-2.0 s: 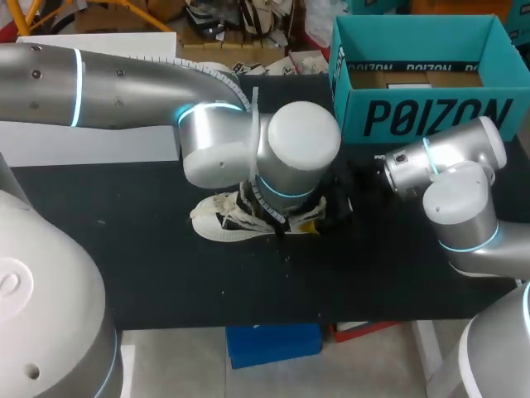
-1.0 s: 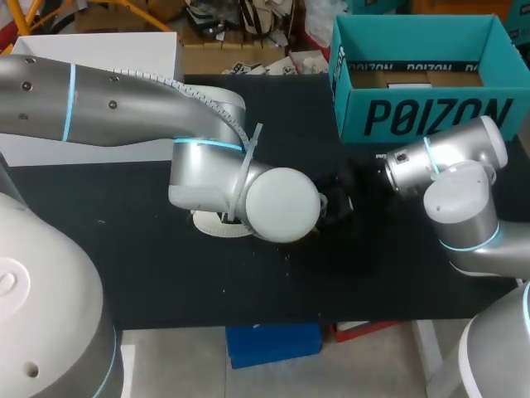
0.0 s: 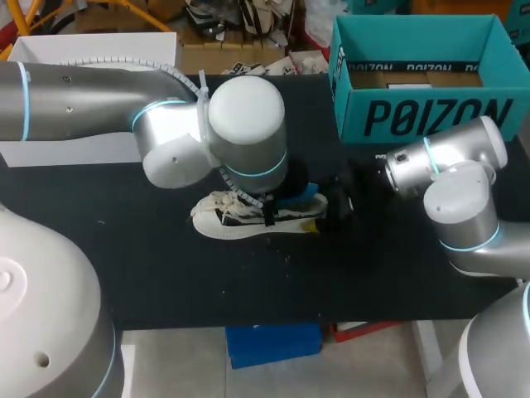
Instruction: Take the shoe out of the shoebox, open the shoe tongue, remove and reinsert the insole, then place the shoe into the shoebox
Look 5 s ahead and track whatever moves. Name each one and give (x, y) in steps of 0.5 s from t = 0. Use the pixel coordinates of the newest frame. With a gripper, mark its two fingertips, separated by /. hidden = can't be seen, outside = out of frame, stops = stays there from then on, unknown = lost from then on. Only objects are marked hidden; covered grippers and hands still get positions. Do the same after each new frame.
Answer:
blue and white insole: (266, 204) (268, 199) (274, 195) (283, 195) (284, 195) (284, 195) (285, 195) (286, 196) (287, 197) (294, 187) (307, 162)
robot's left gripper: (269, 209)/(269, 212) (268, 202)/(268, 205) (276, 200)/(276, 202) (290, 200)/(291, 206) (302, 190)/(305, 203) (297, 189)/(300, 201) (303, 186)/(305, 198) (311, 187)/(313, 199) (312, 193)/(313, 196) (313, 184)/(313, 187) (330, 141)/(330, 144)

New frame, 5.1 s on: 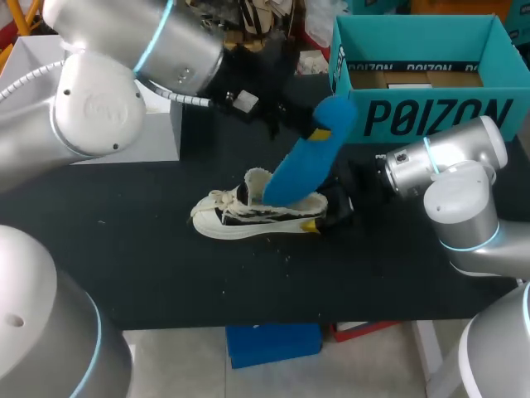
blue and white insole: (310, 155) (298, 149) (293, 136) (296, 119) (301, 112) (300, 104) (302, 98) stops
robot's left gripper: (330, 132)/(330, 135) (310, 121)/(310, 123) (311, 105)/(312, 107) (299, 83)/(299, 84) (298, 73)/(298, 74) (297, 65)/(297, 66) (298, 60)/(298, 61) stops
robot's right gripper: (300, 227)/(297, 200) (300, 227)/(297, 200) (300, 227)/(297, 200) (300, 227)/(297, 200) (300, 227)/(297, 200) (300, 227)/(297, 200) (300, 227)/(297, 200) (302, 231)/(299, 200) (312, 224)/(308, 195) (311, 220)/(308, 190) (306, 225)/(302, 194)

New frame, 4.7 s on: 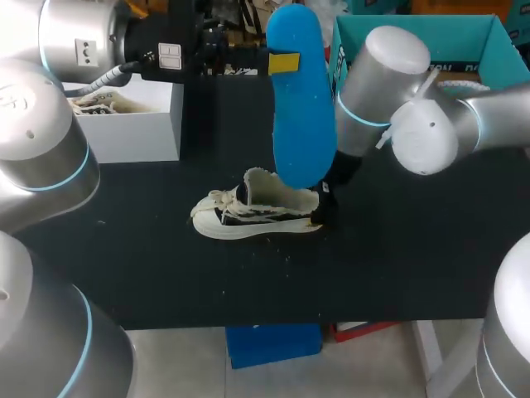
robot's right gripper: (308, 225)/(306, 193) (305, 225)/(301, 194) (302, 224)/(298, 193) (298, 223)/(291, 191) (300, 220)/(292, 187) (301, 224)/(295, 190) (302, 226)/(297, 194) (303, 232)/(299, 200) (314, 221)/(310, 189) (309, 207)/(307, 176) (285, 207)/(282, 177)

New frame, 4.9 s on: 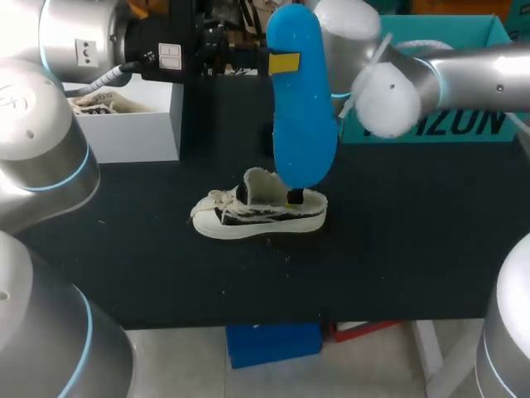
black and white canvas sneaker: (259, 209) (260, 209) (260, 208) (261, 206) (262, 198) (266, 176) (268, 159) (265, 160) (261, 167) (256, 177) (259, 187)
robot's right gripper: (288, 207)/(284, 177) (275, 205)/(272, 183) (271, 201)/(270, 194) (272, 198)/(272, 198) (271, 197)/(271, 196) (282, 164)/(282, 164) (284, 150)/(285, 150) (281, 156)/(281, 156) (278, 168)/(278, 168) (273, 175)/(274, 175) (267, 185)/(275, 185)

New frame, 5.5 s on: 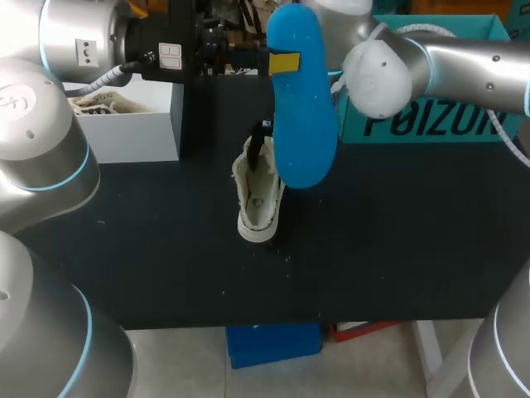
blue and white insole: (302, 98) (302, 98) (302, 98) (302, 98) (302, 98) (299, 98) (291, 110) (284, 133) (251, 175) (238, 197) (239, 207)
robot's left gripper: (298, 59)/(298, 60) (298, 59)/(298, 60) (298, 59)/(298, 60) (299, 59)/(298, 60) (298, 59)/(298, 60) (299, 75)/(299, 78) (290, 98)/(290, 102) (287, 120)/(287, 125) (248, 178)/(248, 183) (231, 210)/(231, 214) (238, 215)/(239, 219)
robot's right gripper: (254, 170)/(290, 175) (255, 145)/(291, 157) (263, 144)/(297, 157) (274, 131)/(299, 153) (287, 127)/(299, 151) (296, 123)/(301, 147) stops

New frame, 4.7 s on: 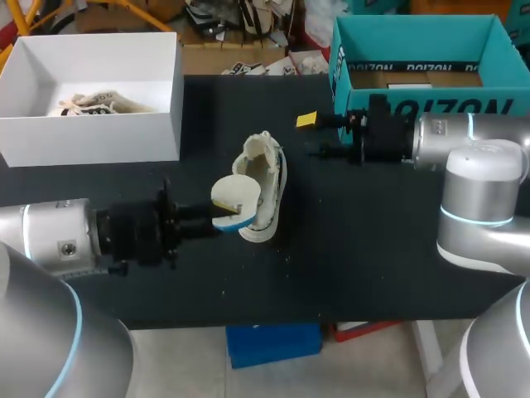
blue and white insole: (235, 202) (241, 211) (247, 215) (252, 195) (254, 183) (256, 172) (258, 165) stops
robot's left gripper: (236, 212)/(237, 216) (243, 228)/(243, 232) (251, 242)/(250, 245) (255, 226)/(255, 227) (263, 201)/(263, 202) (261, 195)/(261, 196) (261, 195)/(261, 196) (261, 195)/(261, 196) (261, 195)/(261, 196) (261, 191)/(258, 200) (251, 180)/(232, 190)
robot's right gripper: (296, 123)/(301, 146) (296, 123)/(301, 146) (296, 123)/(301, 146) (296, 123)/(301, 146) (296, 123)/(301, 146) (296, 124)/(300, 147) (277, 132)/(282, 155) (256, 139)/(264, 162) (255, 154)/(258, 161) stops

